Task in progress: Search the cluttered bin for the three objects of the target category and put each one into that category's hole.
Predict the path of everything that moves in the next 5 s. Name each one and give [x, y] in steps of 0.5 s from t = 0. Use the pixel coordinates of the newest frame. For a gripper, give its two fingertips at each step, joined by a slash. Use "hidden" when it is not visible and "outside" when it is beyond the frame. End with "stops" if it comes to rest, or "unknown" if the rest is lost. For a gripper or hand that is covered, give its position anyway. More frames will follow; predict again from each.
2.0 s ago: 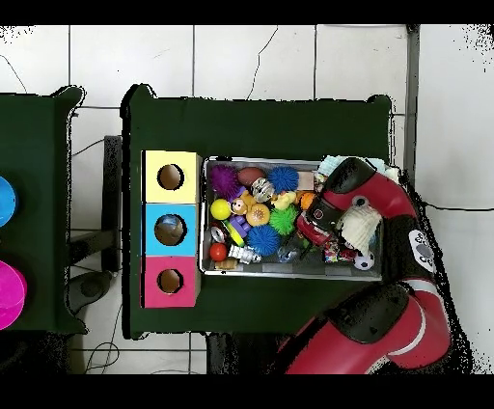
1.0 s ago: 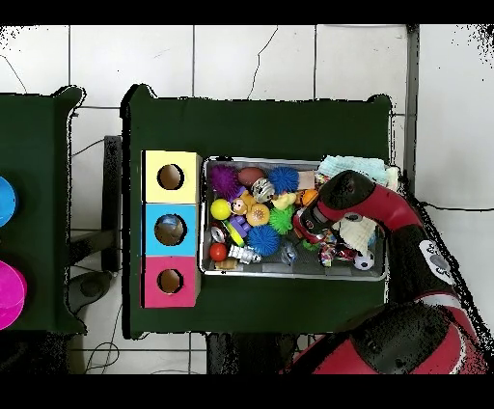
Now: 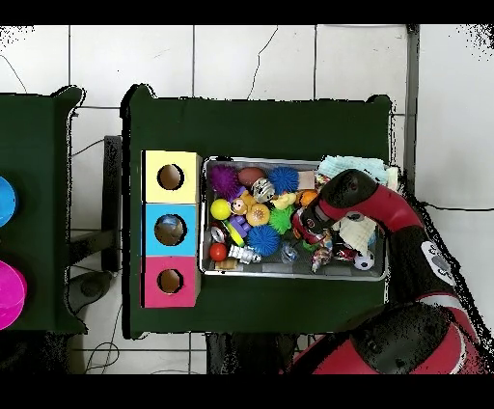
clear faceted gem: [289, 252] [289, 254] [287, 255] [283, 254] [283, 253] [285, 254] [285, 255] [282, 257] [280, 259] [280, 257] [273, 254]
gripper: [290, 239]/[293, 244] [290, 248]/[293, 253] [288, 250]/[291, 254] [286, 242]/[290, 246] [288, 239]/[292, 244] [288, 239]/[297, 249] [288, 240]/[297, 250] [287, 254]/[296, 263] [285, 258]/[295, 267] [285, 258]/[295, 268] [275, 245]/[282, 256]

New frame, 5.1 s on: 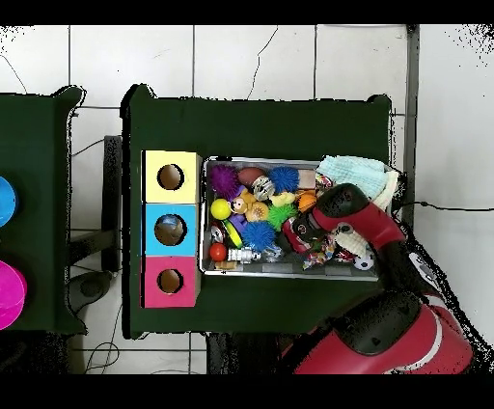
clear faceted gem: [272, 253] [270, 254] [270, 255] [269, 258] [269, 258] [272, 258] [275, 263] [276, 263] [272, 259] [266, 261] [256, 262]
gripper: [274, 244]/[281, 255] [274, 244]/[280, 256] [273, 248]/[280, 259] [265, 258]/[273, 269] [264, 258]/[272, 269] [265, 258]/[273, 270] [267, 266]/[276, 277] [268, 265]/[277, 276] [264, 260]/[273, 272] [256, 262]/[265, 274] [245, 264]/[253, 277]

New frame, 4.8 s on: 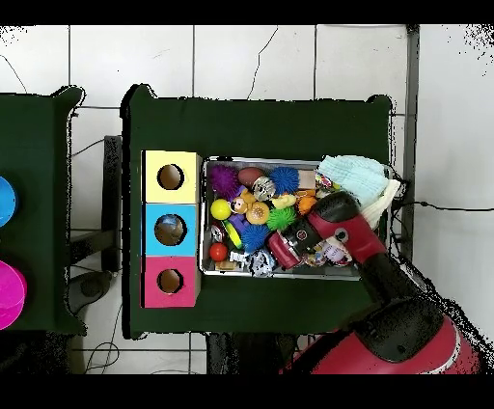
clear faceted gem: [262, 263] [243, 259] [231, 252] [244, 254] [251, 254] [251, 253] [252, 247] [251, 248] [250, 250] [247, 255] [254, 265]
gripper: [252, 264]/[261, 276] [232, 259]/[240, 272] [222, 249]/[228, 263] [234, 251]/[239, 265] [241, 251]/[246, 265] [240, 252]/[245, 266] [242, 245]/[247, 258] [242, 245]/[247, 259] [241, 247]/[246, 261] [238, 252]/[244, 266] [241, 261]/[247, 275]

